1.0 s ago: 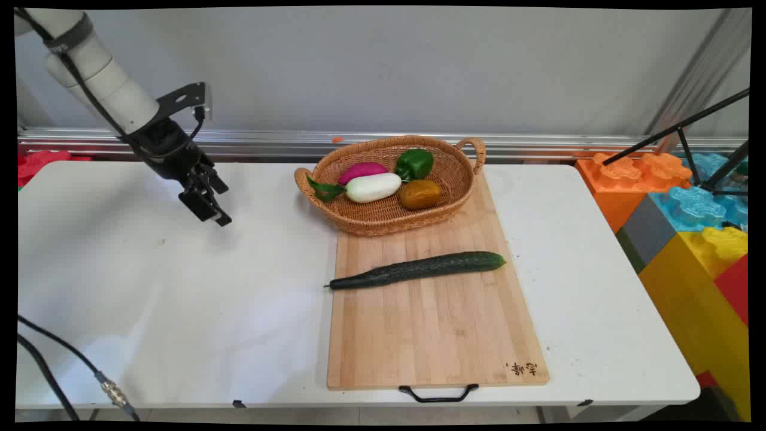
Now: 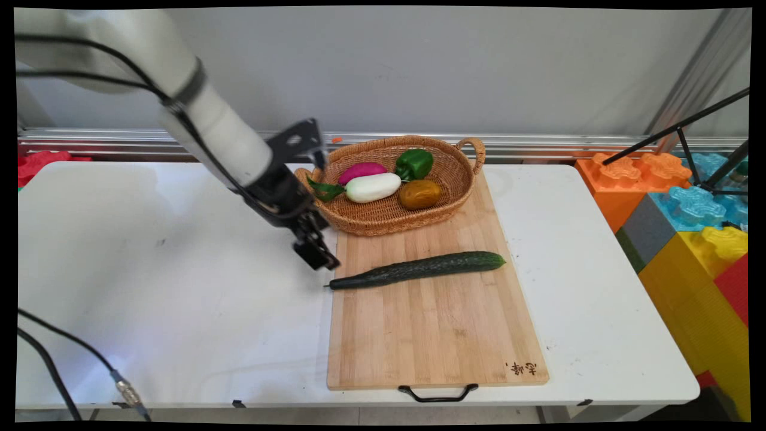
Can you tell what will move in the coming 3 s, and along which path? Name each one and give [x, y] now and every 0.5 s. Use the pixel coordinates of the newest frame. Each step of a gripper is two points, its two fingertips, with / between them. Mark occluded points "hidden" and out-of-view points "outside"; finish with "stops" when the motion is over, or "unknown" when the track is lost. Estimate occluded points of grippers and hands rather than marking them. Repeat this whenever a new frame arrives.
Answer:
dark green cucumber: [418, 268] [418, 268] [418, 268] [441, 248] [465, 227] [470, 204] [437, 175]
black robot gripper: [333, 265]/[326, 230] [365, 282]/[358, 249] [394, 289]/[384, 260] [413, 266]/[404, 241] [431, 244]/[425, 223] [435, 218]/[430, 201] [408, 188]/[405, 172]

